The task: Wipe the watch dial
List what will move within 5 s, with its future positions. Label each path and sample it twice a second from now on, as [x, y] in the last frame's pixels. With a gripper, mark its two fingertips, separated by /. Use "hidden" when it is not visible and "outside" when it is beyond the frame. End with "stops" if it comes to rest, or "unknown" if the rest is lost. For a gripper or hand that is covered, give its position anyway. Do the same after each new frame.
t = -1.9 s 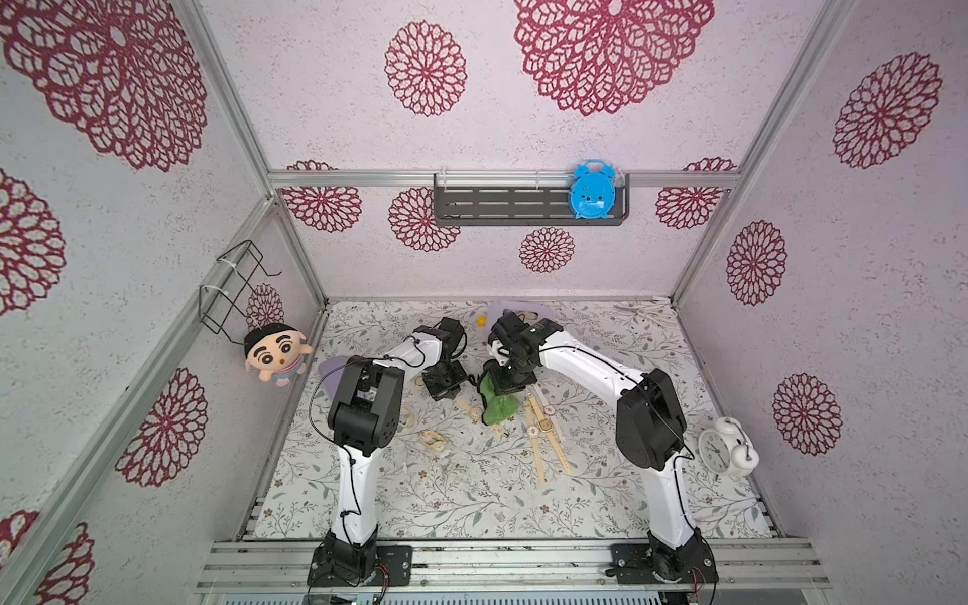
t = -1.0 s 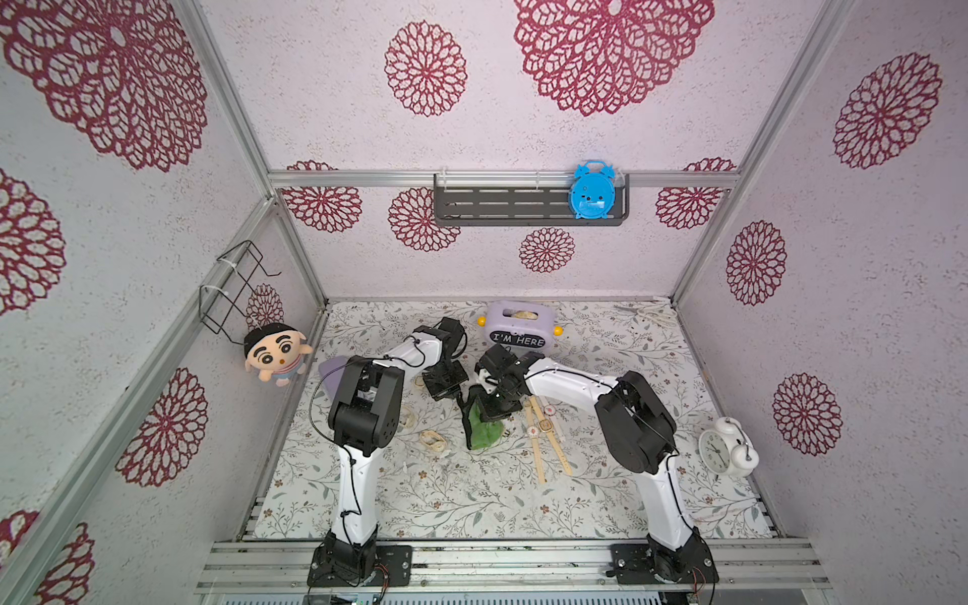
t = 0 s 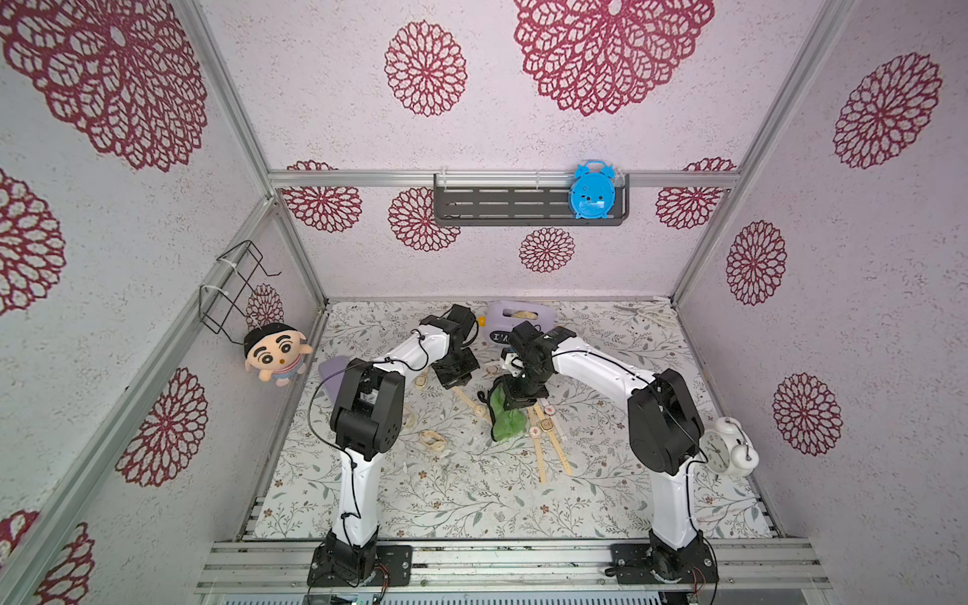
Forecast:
green cloth: [505, 411] [526, 398] [573, 407] [587, 418] [592, 427] [593, 428] [592, 426] [588, 423] [586, 420] [584, 415] [582, 413]
beige watch with white dial: [534, 439] [534, 439] [534, 439] [534, 439] [534, 439] [535, 439] [529, 439] [521, 427] [516, 419] stops
robot's left gripper: [465, 383]/[466, 383] [466, 387]/[490, 376] [490, 396]/[523, 394] [507, 415]/[530, 413] [521, 434]/[547, 430] [521, 445]/[545, 442] [518, 440]/[535, 435] [506, 420]/[518, 412] [498, 406]/[511, 399] [501, 395]/[502, 395] [498, 395]/[498, 395]
robot's right gripper: [507, 408]/[510, 408] [529, 393]/[532, 393] [580, 405]/[583, 406] [598, 417]/[601, 418] [600, 425]/[604, 427] [602, 428]/[605, 430] [601, 426]/[604, 428] [597, 423]/[600, 425] [595, 417]/[598, 419] [591, 411]/[594, 412] [589, 412]/[592, 413]

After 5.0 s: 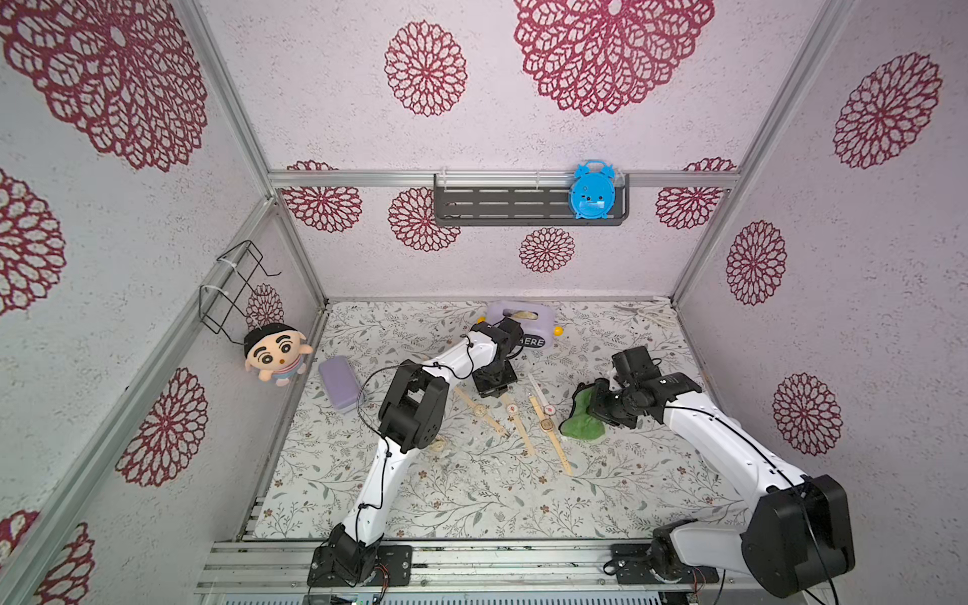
green cloth: [582, 413] [579, 412] [577, 412] [545, 407] [512, 407] [507, 411] [512, 417] [523, 424] [533, 396] [519, 400] [507, 407]
tan watch with gold dial: [551, 434] [551, 434] [551, 434] [551, 434] [551, 434] [551, 435] [557, 442] [563, 454] stops
robot's right gripper: [589, 411]/[593, 413] [586, 412]/[590, 414] [585, 410]/[588, 412] [542, 403]/[545, 403] [514, 404]/[516, 405] [508, 409]/[510, 410] [518, 419]/[520, 420] [529, 432]/[532, 432] [537, 393]/[539, 395] [528, 387]/[531, 389] [507, 405]/[510, 407]

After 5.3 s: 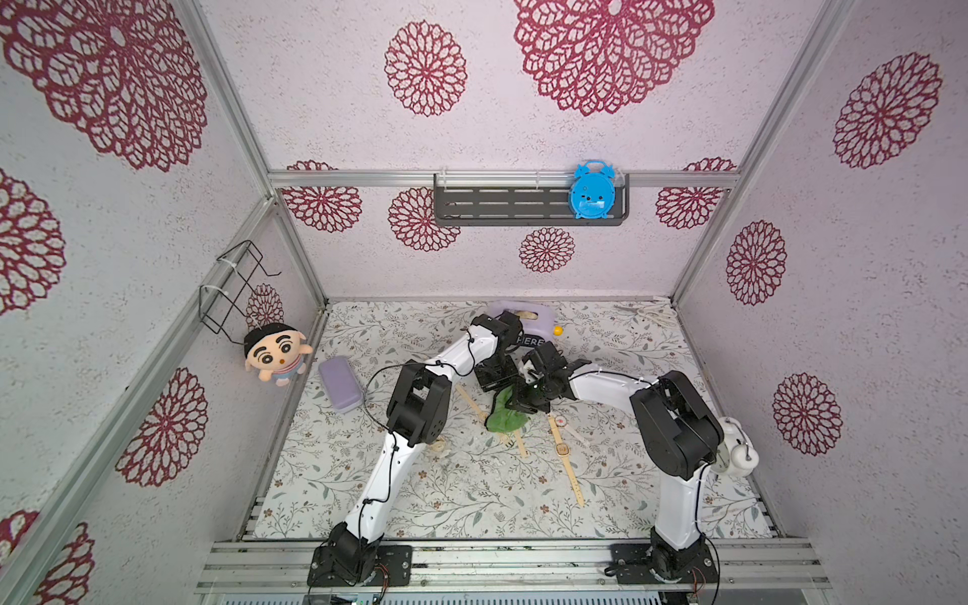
green cloth: [505, 410] [516, 415] [519, 416] [508, 405] [514, 414] [522, 418] [509, 408] [512, 414] [528, 423] [532, 425] [533, 408]
robot's left gripper: [498, 392]/[499, 392] [498, 392]/[499, 392] [499, 391]/[499, 391] [499, 391]/[499, 391] [499, 391]/[499, 391] [499, 391]/[499, 391] [499, 391]/[499, 391] [499, 391]/[499, 391] [498, 391]/[499, 391] [494, 392]/[494, 392] [492, 373]/[494, 373]
robot's right gripper: [509, 408]/[512, 409] [521, 418]/[524, 418] [522, 412]/[525, 413] [511, 405]/[514, 406] [515, 412]/[518, 412] [529, 417]/[532, 417] [509, 404]/[512, 404] [515, 412]/[518, 412] [537, 426]/[540, 426] [534, 422]/[538, 422] [528, 410]/[531, 410]

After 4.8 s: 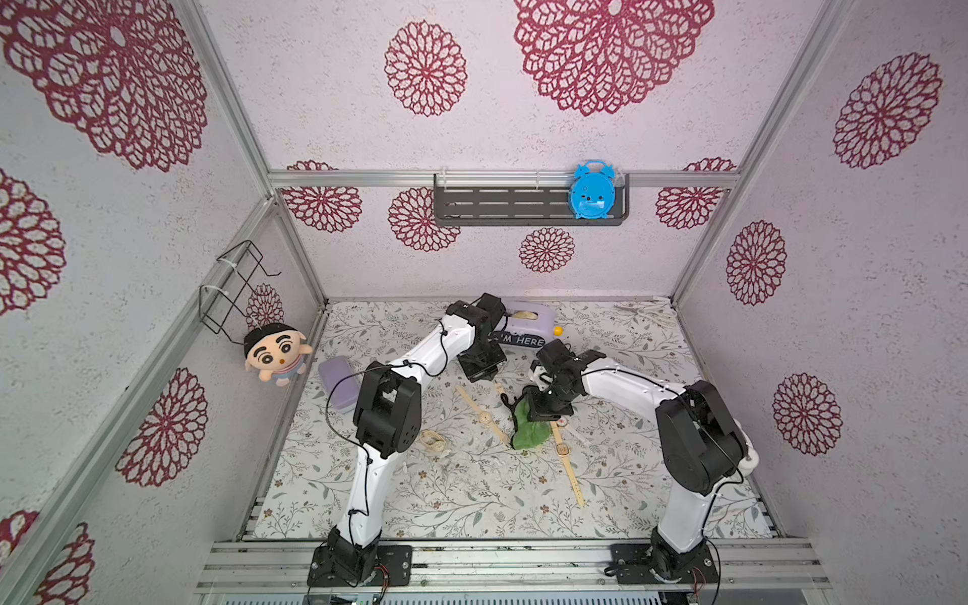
green cloth: [529, 422] [546, 395] [589, 399] [601, 403] [601, 403] [600, 408] [600, 407] [597, 403] [578, 406] [562, 411] [565, 413]
robot's left gripper: [491, 379]/[492, 378] [484, 383]/[516, 368] [509, 392]/[538, 382] [535, 400]/[539, 398] [532, 398]/[533, 397] [530, 404]/[530, 403] [533, 391]/[533, 391] [529, 394]/[529, 394] stops
robot's right gripper: [530, 419]/[533, 419] [553, 381]/[556, 382] [596, 393]/[599, 395] [609, 401]/[612, 403] [608, 401]/[612, 403] [607, 407]/[610, 408] [607, 404]/[610, 406] [605, 399]/[607, 401] [580, 405]/[583, 407] [562, 411]/[565, 412] [575, 415]/[579, 415]

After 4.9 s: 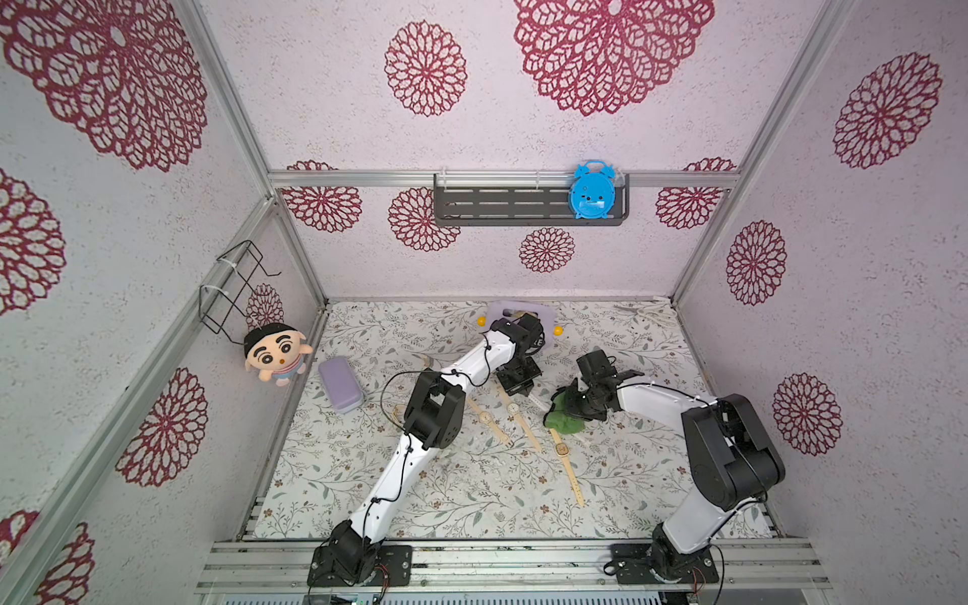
green cloth: [564, 413] [567, 414] [564, 417] [563, 423] [577, 422] [577, 416] [561, 413] [564, 418] [579, 413] [595, 402] [587, 392]
tan watch with gold dial: [566, 460] [566, 460] [565, 457] [568, 455] [582, 458] [593, 460] [593, 460] [595, 459] [597, 449] [597, 433] [597, 433]
robot's right gripper: [569, 413]/[572, 414] [591, 418]/[595, 418] [568, 418]/[570, 419] [561, 421]/[564, 422] [585, 427]/[588, 427] [579, 400]/[583, 401] [563, 418]/[566, 419] [568, 418]/[571, 419] [588, 416]/[591, 417] [606, 403]/[609, 405] [593, 390]/[596, 392]

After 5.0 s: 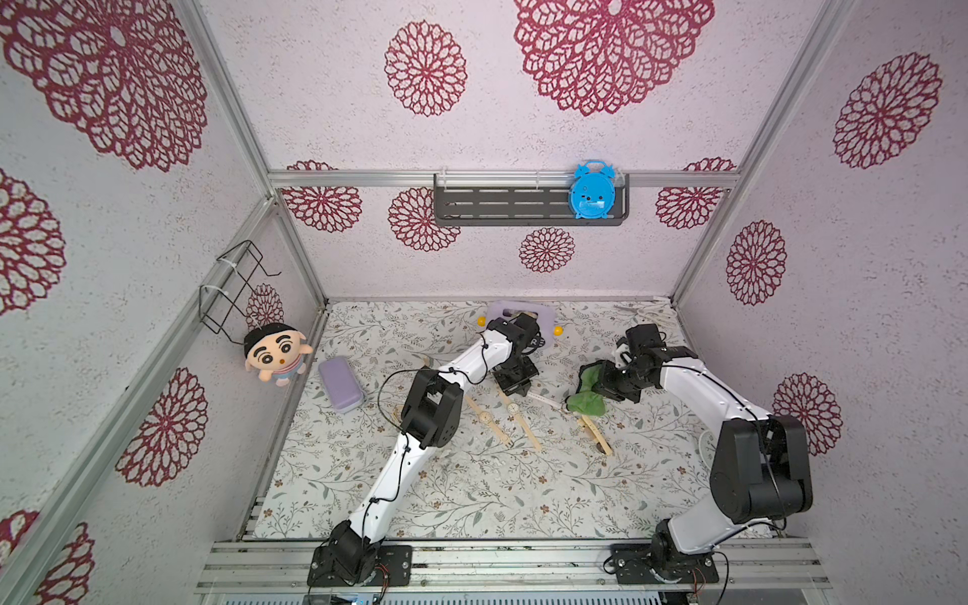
green cloth: [587, 392] [569, 405] [568, 406] [581, 398] [572, 379] [563, 392] [565, 395] [577, 391] [586, 385] [577, 378] [578, 375]
thin white watch: [566, 405] [564, 405] [565, 404] [567, 398] [567, 395] [566, 395] [566, 393] [566, 389] [564, 386] [559, 388] [549, 388]
robot's right gripper: [593, 390]/[596, 392] [567, 401]/[570, 402] [574, 410]/[577, 411] [589, 397]/[592, 398] [582, 371]/[585, 372] [566, 398]/[569, 399] [568, 396]/[571, 396] [584, 391]/[588, 391] [610, 381]/[613, 381] [582, 370]/[586, 370] [586, 365]/[589, 365]

